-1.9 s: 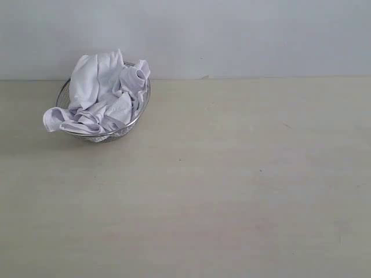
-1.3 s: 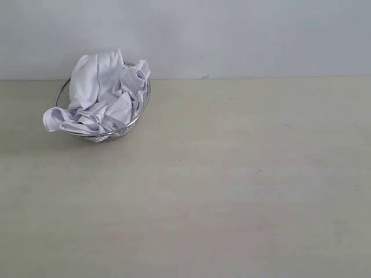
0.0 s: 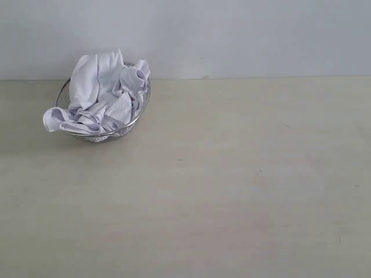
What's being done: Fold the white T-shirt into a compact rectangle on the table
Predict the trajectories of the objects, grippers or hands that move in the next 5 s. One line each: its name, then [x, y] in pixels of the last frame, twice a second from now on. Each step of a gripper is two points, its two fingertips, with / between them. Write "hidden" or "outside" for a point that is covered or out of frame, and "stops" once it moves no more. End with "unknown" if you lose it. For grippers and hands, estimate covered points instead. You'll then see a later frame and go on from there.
white T-shirt: [101, 97] [101, 97] [101, 97] [103, 98] [106, 100] [104, 101] [85, 103] [72, 101] [83, 71] [117, 44] [138, 67]
wire mesh basket: [103, 103] [103, 103] [103, 103] [104, 103] [106, 103] [103, 103] [84, 105] [72, 106] [78, 105] [79, 104] [81, 105]
robot's left gripper: outside outside [64, 31]/[65, 30] [79, 91]/[116, 79] [88, 102]/[125, 99] [99, 115]/[132, 113] [101, 119]/[110, 118] [78, 120]/[86, 119] [76, 13]/[85, 11] outside [176, 18]/[185, 18]

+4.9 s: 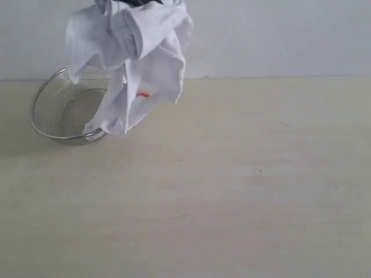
white T-shirt: [132, 58] [160, 103] [172, 144] [174, 152] stops
wire mesh basket: [79, 104] [89, 106] stops
robot's left gripper: [156, 12]/[165, 12] [203, 68]/[212, 70] [192, 74]/[225, 82] [191, 73]/[227, 81] [160, 57]/[193, 63] [95, 26]/[126, 21] [82, 31]/[110, 30] [96, 36]/[98, 36] [108, 87]/[109, 87] [102, 82]/[104, 82] [99, 86]/[100, 86]
robot's right gripper: outside outside outside outside outside [356, 54]/[356, 54] [309, 46]/[309, 46] [235, 100]/[235, 100] [174, 84]/[204, 73] [167, 118]/[208, 113] [168, 153]/[209, 149]

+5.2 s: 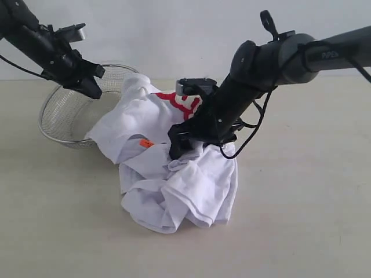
white T-shirt: [172, 153] [173, 153] [243, 153] [240, 156] [238, 160] [238, 171] [237, 174] [242, 163] [255, 161] [253, 181] [252, 189]
robot's left gripper: [99, 96]/[100, 96] [85, 114]/[87, 114] [75, 115]/[77, 115] [80, 69]/[82, 69] [109, 99]/[111, 99] [140, 178]/[142, 178] [141, 174]/[143, 174] [140, 172]/[142, 172] [163, 156]/[165, 156] [176, 125]/[178, 125] [170, 124]/[172, 124]
robot's right gripper: [170, 158]/[202, 152] [196, 160]/[201, 158] [268, 148]/[274, 145] [248, 142]/[254, 139] [252, 149]/[257, 146] [252, 179]/[258, 176] [238, 194]/[243, 192] [247, 105]/[253, 103] [250, 109]/[257, 107] [238, 124]/[285, 110] [273, 131]/[318, 102]

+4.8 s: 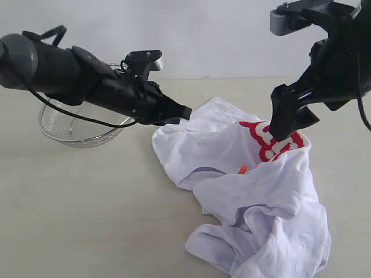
white T-shirt: [252, 189] [252, 189] [252, 189] [252, 189] [252, 189] [250, 190] [244, 174] [237, 158] [231, 145] [230, 149] [228, 151]
robot's left gripper: [180, 118]/[182, 118] [148, 151]/[150, 151] [131, 160]/[133, 160] [120, 140]/[123, 141] [120, 140]/[123, 141] [120, 138]/[122, 139] [119, 138]/[122, 138] [118, 136]/[121, 137] [118, 135]/[120, 136] [120, 145]/[123, 146] [169, 133]/[171, 134]
robot's right gripper: [276, 134]/[325, 108] [254, 139]/[281, 102] [234, 142]/[236, 98] [236, 150]/[236, 108] [224, 155]/[229, 114] [207, 151]/[221, 131] [208, 129]/[209, 128] [230, 73]/[230, 73] [242, 55]/[245, 56] [227, 42]/[270, 49] [279, 110]/[329, 97]

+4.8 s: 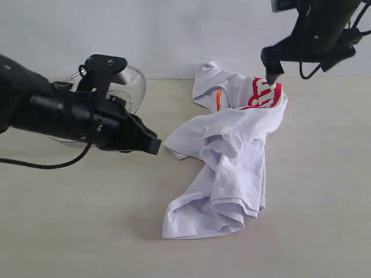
white T-shirt: [228, 151] [228, 151] [228, 151] [228, 151] [222, 147] [204, 139] [192, 134] stops
robot's left gripper: [153, 138]/[156, 139] [174, 127]/[176, 128] [206, 133]/[208, 134] [209, 133]/[230, 148] [198, 105]/[202, 109] [135, 41]/[137, 43] [148, 38]/[149, 39] [162, 109]/[164, 111] [173, 145]/[174, 146] [159, 168]/[161, 169] [155, 169]/[156, 170]
robot's right gripper: [270, 81]/[320, 71] [290, 109]/[294, 108] [304, 165]/[306, 165] [297, 179]/[300, 179] [274, 174]/[276, 174] [242, 161]/[244, 161] [222, 156]/[236, 153] [229, 160]/[247, 157] [215, 169]/[233, 170] [214, 170]/[214, 170] [237, 142]/[237, 142]

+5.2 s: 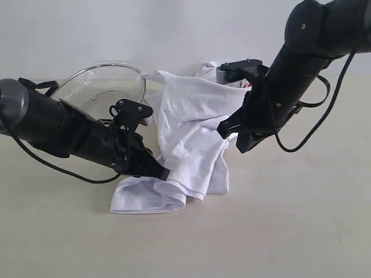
white T-shirt: [192, 134] [192, 134] [192, 134] [192, 134] [194, 129] [217, 145] [240, 161] [253, 175] [258, 186] [262, 193] [262, 196]
robot's left gripper: [155, 169]/[156, 170] [155, 169]/[156, 170] [155, 169]/[156, 170] [155, 169]/[156, 170] [154, 169]/[156, 170] [154, 169]/[156, 170] [157, 171]/[159, 172] [158, 184]/[160, 185] [141, 223]/[143, 224] [150, 209]/[152, 210] [152, 208]/[154, 209]
robot's right gripper: [239, 149]/[241, 148] [226, 170]/[237, 166] [215, 172]/[235, 166] [204, 172]/[213, 170] [222, 121]/[222, 121] [361, 165]/[361, 165] outside outside outside outside outside

